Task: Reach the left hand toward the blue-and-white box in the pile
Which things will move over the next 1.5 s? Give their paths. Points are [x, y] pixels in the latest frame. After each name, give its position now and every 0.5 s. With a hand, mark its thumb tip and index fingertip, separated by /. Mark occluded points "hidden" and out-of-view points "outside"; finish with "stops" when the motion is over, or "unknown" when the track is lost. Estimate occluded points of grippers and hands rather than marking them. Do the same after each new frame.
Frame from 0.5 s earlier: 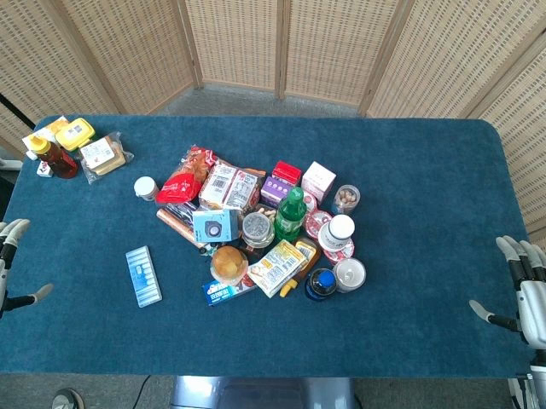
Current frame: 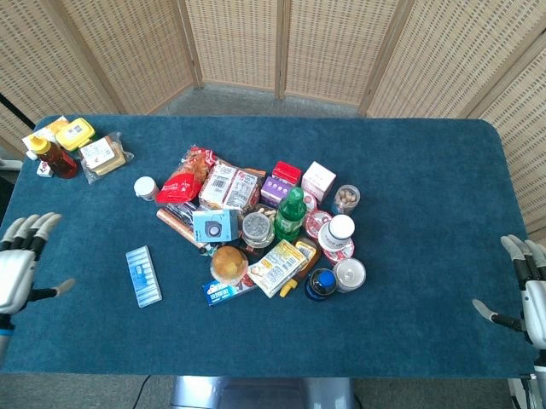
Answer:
left hand: [73, 281]/[60, 216] [139, 263]/[152, 201] [180, 255]/[196, 197] [203, 249]/[215, 201]

